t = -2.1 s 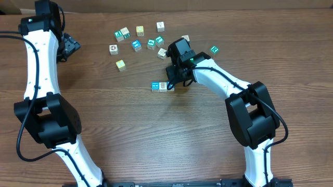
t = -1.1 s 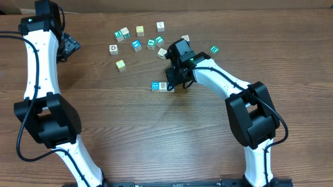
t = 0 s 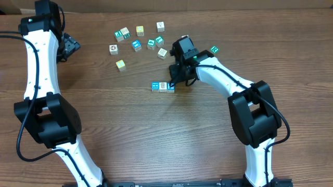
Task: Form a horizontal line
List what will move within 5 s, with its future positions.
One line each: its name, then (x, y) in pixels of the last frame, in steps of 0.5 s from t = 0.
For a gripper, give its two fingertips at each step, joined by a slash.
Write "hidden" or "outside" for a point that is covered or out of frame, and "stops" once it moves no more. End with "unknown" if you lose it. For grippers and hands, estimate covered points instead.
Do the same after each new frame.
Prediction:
robot's right gripper: (177, 76)/(178, 76) (184, 87)/(184, 87) (177, 86)/(177, 86) (179, 88)/(179, 88) (180, 91)/(180, 91) (179, 92)/(179, 92) stops

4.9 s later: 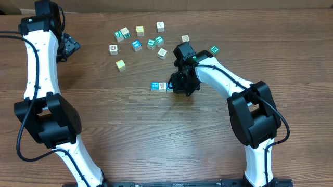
robot's right gripper: (177, 92)/(178, 92) (177, 92)/(178, 92) (181, 93)/(181, 93) (176, 92)/(176, 92) (179, 71)/(192, 71) (208, 28)/(233, 31) (214, 37)/(227, 42) (210, 47)/(222, 51) (213, 55)/(220, 58) (212, 50)/(223, 53) (215, 48)/(226, 50)

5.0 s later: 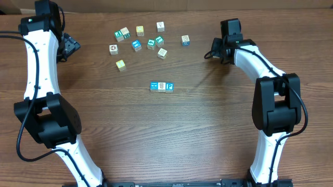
green R block: (215, 54) (215, 54) hidden (215, 54) (215, 54) hidden hidden hidden (209, 67) (197, 77) (185, 86)
robot's right gripper: (215, 48)/(226, 50) (217, 48)/(224, 50) (213, 52)/(220, 53) (216, 48)/(221, 49) (213, 44)/(225, 47) (210, 52)/(220, 54) (212, 50)/(220, 52) (216, 50)/(221, 50) (202, 66)/(207, 67) (185, 81)/(191, 81) (182, 86)/(188, 86)

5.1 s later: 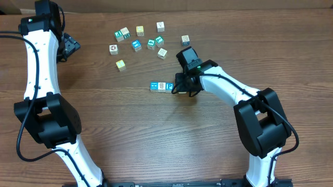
robot's right gripper: (180, 86)/(186, 86) (178, 85)/(186, 84) (193, 81)/(195, 81) (192, 87)/(192, 87) (188, 87)/(188, 87) (188, 88)/(188, 88) (190, 91)/(190, 91) (186, 91)/(186, 91) stops

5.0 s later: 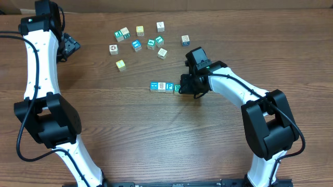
robot's right gripper: (185, 89)/(185, 89) (185, 89)/(185, 89) (185, 89)/(186, 89) (188, 93)/(189, 93) (186, 100)/(186, 100) (179, 101)/(179, 101) (178, 98)/(178, 98) (178, 98)/(178, 98) (177, 96)/(177, 96) (178, 98)/(178, 98) (188, 90)/(188, 90)

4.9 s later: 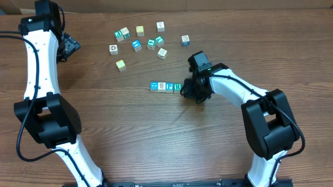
robot's right gripper: (189, 95)/(189, 95) (187, 90)/(187, 90) (185, 90)/(185, 90) (183, 90)/(183, 90) (183, 89)/(184, 89) (190, 82)/(191, 82) (222, 68)/(226, 69) (213, 70)/(236, 72) stops

